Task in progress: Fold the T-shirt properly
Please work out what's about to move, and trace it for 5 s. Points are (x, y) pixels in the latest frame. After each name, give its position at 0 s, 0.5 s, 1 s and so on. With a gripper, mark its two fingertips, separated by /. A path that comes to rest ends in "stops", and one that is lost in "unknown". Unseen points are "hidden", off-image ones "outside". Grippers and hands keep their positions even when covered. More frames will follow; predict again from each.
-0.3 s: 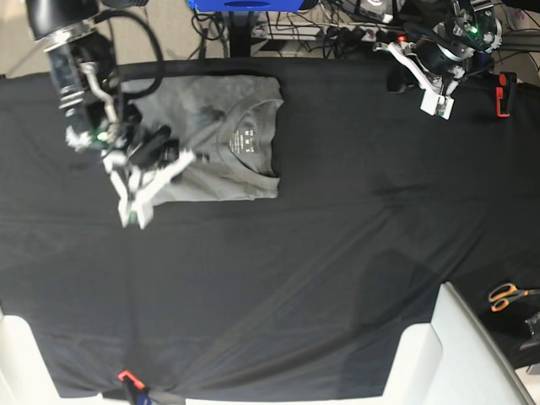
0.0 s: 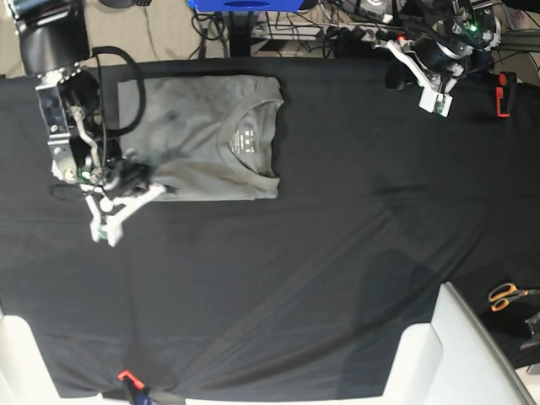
folded grey T-shirt: (200, 139) (200, 139) (200, 139) (200, 139) (200, 139) (201, 140) (219, 140) (256, 152) (263, 170) (241, 171) (227, 173)
robot's left gripper: (390, 87)/(389, 87) (386, 88)/(385, 88) (325, 149)/(288, 129) (275, 140)/(242, 130) (247, 137)/(221, 126) (230, 140)/(217, 134) (230, 131)/(225, 128) (285, 172)/(280, 167) (278, 190)/(277, 183) (231, 198)/(233, 190) (225, 195)/(226, 187)
robot's right gripper: (144, 203)/(144, 203) (112, 238)/(111, 237) (96, 153)/(96, 153) (91, 145)/(91, 145) (89, 148)/(88, 148) (89, 147)/(89, 147) (89, 147)/(89, 147) (96, 146)/(95, 146) (105, 138)/(104, 137) (97, 137)/(96, 136) (95, 148)/(95, 148)

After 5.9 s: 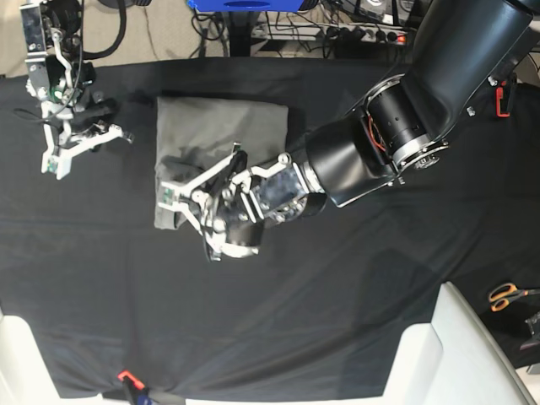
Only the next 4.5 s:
robot's left gripper: (216, 192)/(217, 184) (213, 215)/(217, 179) (192, 294)/(198, 244) (226, 167)/(226, 166) (263, 119)/(263, 118) (283, 176)/(283, 176) (427, 107)/(426, 106) (413, 102)/(413, 102) (392, 32)/(391, 31) outside
robot's right gripper: (94, 153)/(94, 153) (95, 151)/(94, 151) (97, 141)/(97, 140) (94, 133)/(94, 133) (95, 129)/(94, 129) (98, 141)/(97, 141) (172, 149)/(171, 149) (150, 127)/(150, 127) (99, 97)/(99, 97) outside

